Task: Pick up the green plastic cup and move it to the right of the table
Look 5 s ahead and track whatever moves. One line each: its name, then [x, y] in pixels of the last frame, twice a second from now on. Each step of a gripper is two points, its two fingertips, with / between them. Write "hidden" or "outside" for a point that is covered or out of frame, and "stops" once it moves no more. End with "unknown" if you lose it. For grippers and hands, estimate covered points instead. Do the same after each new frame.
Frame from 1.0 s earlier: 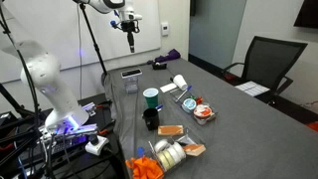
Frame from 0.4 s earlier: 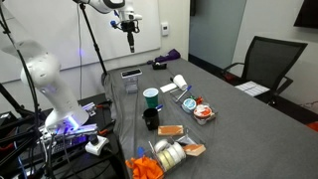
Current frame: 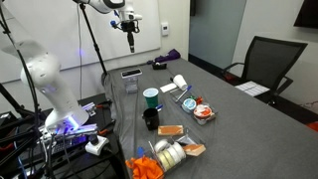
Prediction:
gripper: [133, 52]/[132, 50] [133, 52]/[132, 50] [133, 52]/[132, 50] [133, 52]/[132, 50] [138, 54]/[137, 52] [150, 63]/[148, 59] [148, 73]/[147, 67] [148, 75]/[146, 68] [149, 78]/[148, 72] [150, 87]/[148, 80] [152, 94]/[150, 88]

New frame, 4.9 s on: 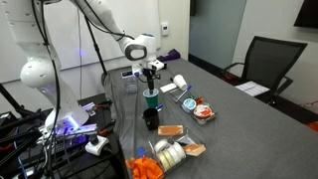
green plastic cup: [152, 98] [152, 99] [152, 98] [152, 88] [151, 79] [150, 75] [151, 77] [152, 78] stops
gripper: [152, 94]/[150, 87] [152, 96]/[151, 92] [152, 95]/[152, 94] [153, 89]/[153, 89] [150, 74]/[150, 74] [150, 70]/[150, 70] [152, 73]/[152, 73] [153, 75]/[153, 75] [153, 76]/[153, 73] [153, 74]/[151, 71] [149, 72]/[148, 69]

